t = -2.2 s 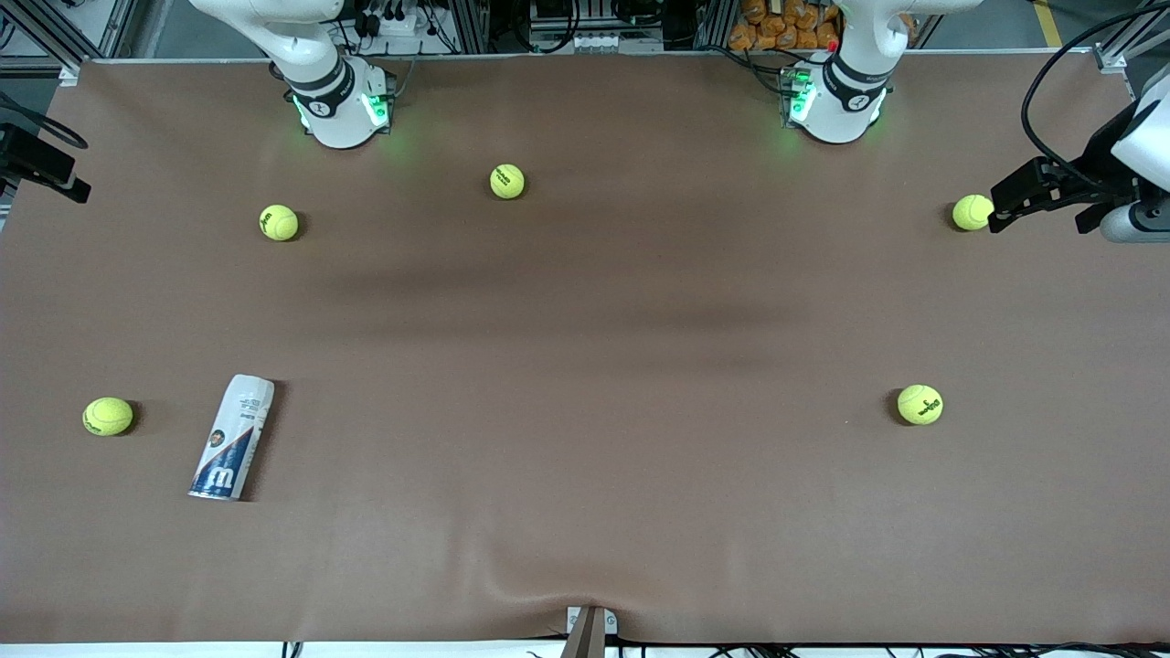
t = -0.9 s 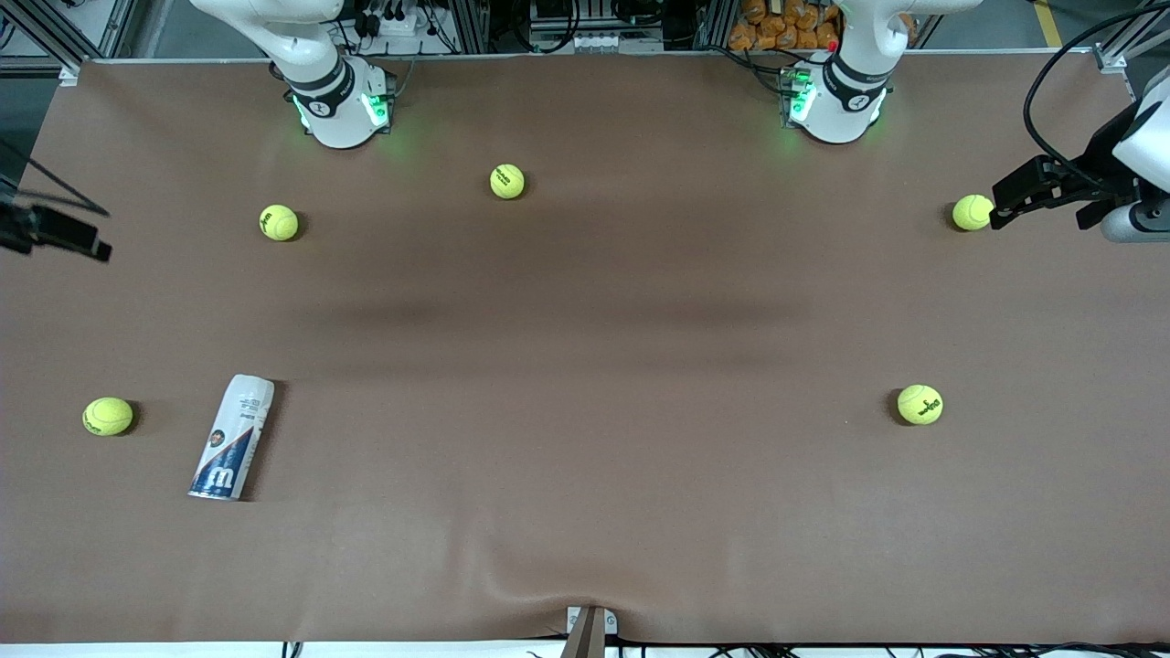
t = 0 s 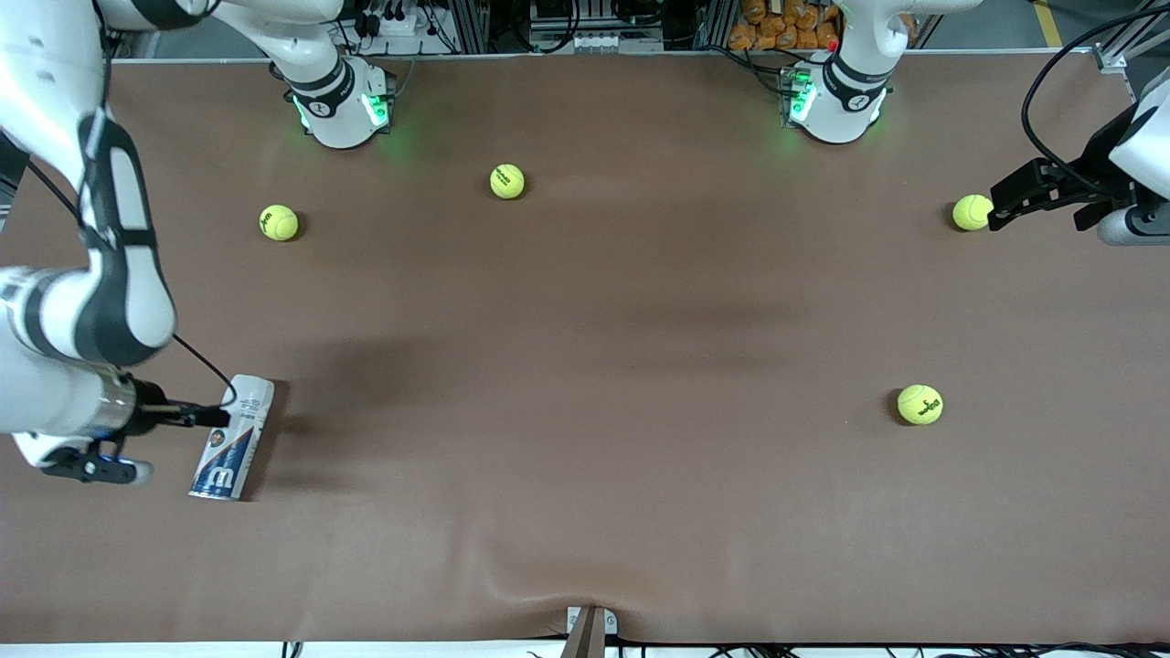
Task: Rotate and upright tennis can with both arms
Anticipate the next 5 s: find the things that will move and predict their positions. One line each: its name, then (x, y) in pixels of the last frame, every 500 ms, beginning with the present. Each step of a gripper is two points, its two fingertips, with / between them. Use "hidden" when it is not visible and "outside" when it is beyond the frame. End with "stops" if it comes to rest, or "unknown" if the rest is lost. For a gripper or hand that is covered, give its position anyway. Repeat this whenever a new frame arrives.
white and blue tennis ball can: (232, 437) (232, 437) (234, 437) (234, 435) (239, 437) (239, 436) (238, 436) (238, 435) (236, 438) (221, 453) (222, 477)
robot's right gripper: (170, 413)/(223, 419) (198, 432)/(248, 439) (207, 432)/(255, 439) (204, 439)/(252, 443) (207, 442)/(256, 441) (206, 440)/(255, 438) (211, 434)/(260, 431) (216, 435)/(258, 432) (219, 436)/(254, 434) (205, 454)/(244, 448) (189, 484)/(232, 464)

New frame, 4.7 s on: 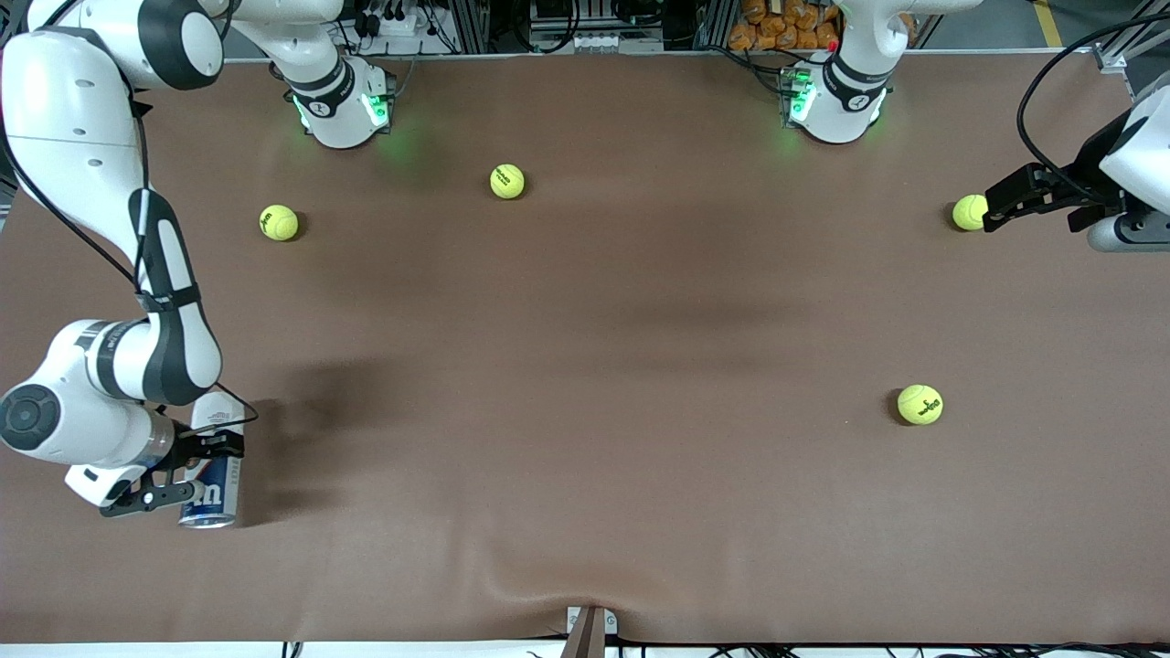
white and blue tennis ball can: (214, 461) (243, 479) (419, 446) (528, 397) (565, 359) (577, 350) stops
robot's left gripper: (989, 226)/(1067, 225) (988, 226)/(1067, 225) (988, 226)/(1067, 225) (987, 226)/(1066, 225) (986, 226)/(1065, 225) (986, 227)/(1064, 226) (982, 227)/(1059, 227) (952, 227)/(1021, 232) (888, 242)/(943, 254) (839, 275)/(878, 292) (808, 298)/(834, 320)
robot's right gripper: (195, 462)/(236, 452) (222, 492)/(262, 465) (403, 466)/(427, 425) (518, 416)/(530, 371) (566, 375)/(570, 332) (577, 372)/(579, 326) (581, 352)/(582, 303) (491, 368)/(510, 312) (243, 370)/(293, 321) (118, 206)/(192, 195) (65, 186)/(143, 190)

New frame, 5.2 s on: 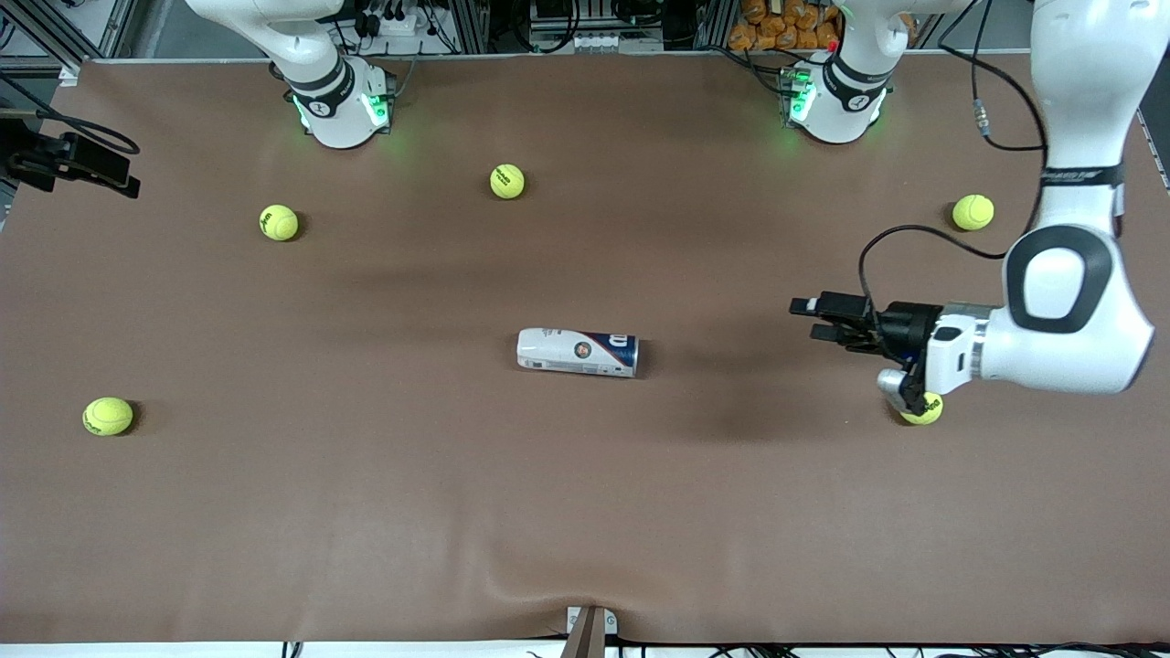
robot's left gripper: (792, 307)/(812, 329) (750, 317)/(760, 338) (691, 325)/(701, 342) (657, 337)/(663, 350) (641, 344)/(649, 355) (626, 345)/(634, 356) (622, 348)/(627, 354) (620, 352)/(621, 352) (612, 352)/(612, 353) (611, 346)/(613, 347) (600, 329)/(602, 329)
robot's right gripper: (58, 184)/(135, 190) (48, 184)/(125, 191) (51, 186)/(128, 193) (60, 200)/(136, 205) (82, 225)/(158, 229) (62, 218)/(137, 225) stops

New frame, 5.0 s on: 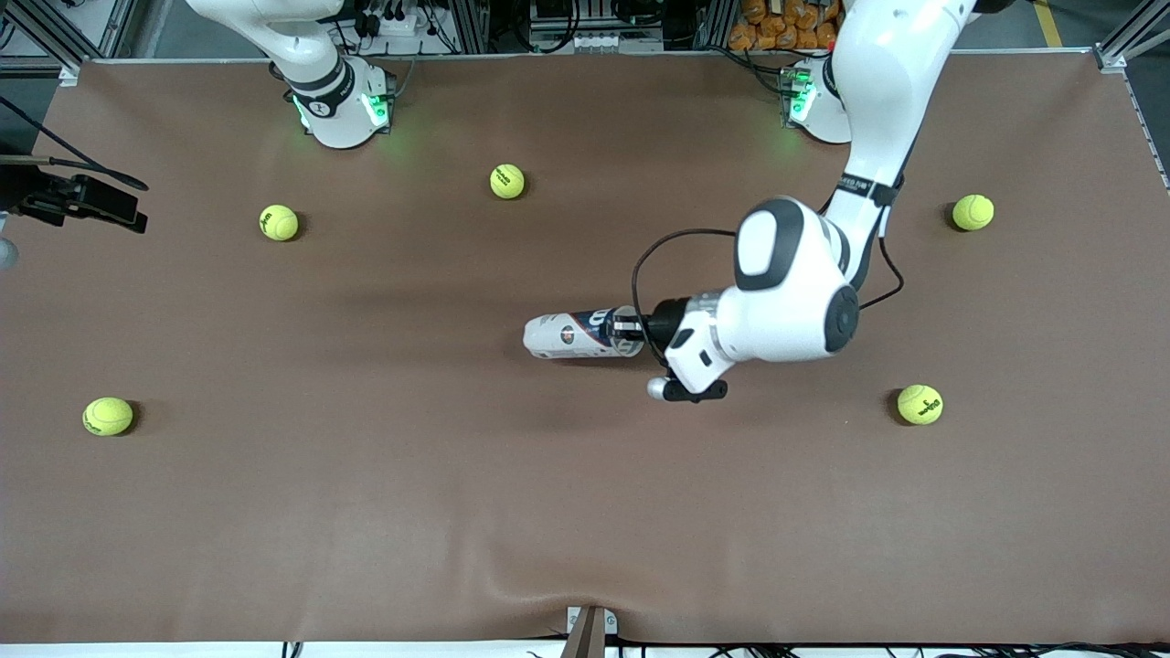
white and blue tennis ball can: (583, 334) (601, 318) (601, 283) stops
robot's left gripper: (600, 331)/(603, 331) (601, 305)/(604, 305) (584, 262)/(587, 261) (580, 266)/(583, 266) (578, 270)/(581, 269) (572, 273)/(584, 269) (560, 275)/(589, 266) (550, 276)/(605, 260) (611, 318)/(668, 298) (654, 343)/(711, 319) (761, 344)/(821, 325)
robot's right gripper: (67, 219)/(142, 225) (66, 218)/(140, 225) (65, 218)/(140, 225) (65, 218)/(140, 225) (63, 219)/(137, 225) (62, 221)/(133, 227) (64, 237)/(134, 243) (65, 251)/(135, 257) (64, 246)/(135, 247) (70, 242)/(140, 243) (73, 237)/(143, 238)

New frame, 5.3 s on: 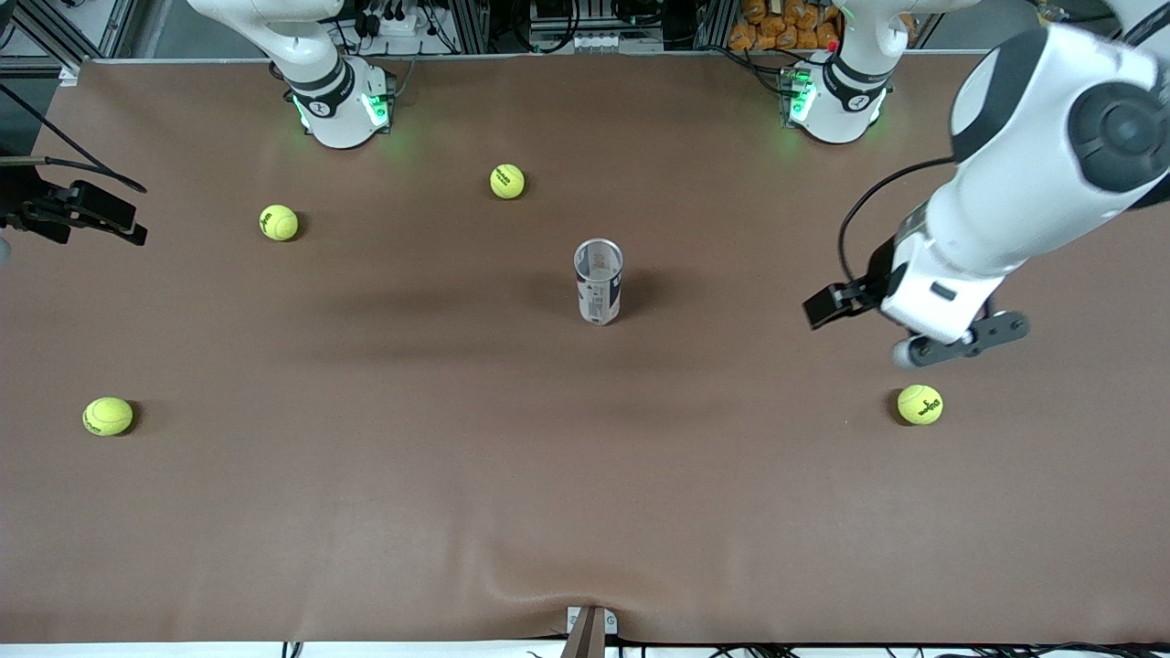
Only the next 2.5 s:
robot's left gripper: (814, 322)/(878, 304) (916, 249)/(991, 235) (976, 206)/(1054, 193) (1032, 222)/(1110, 213) stops

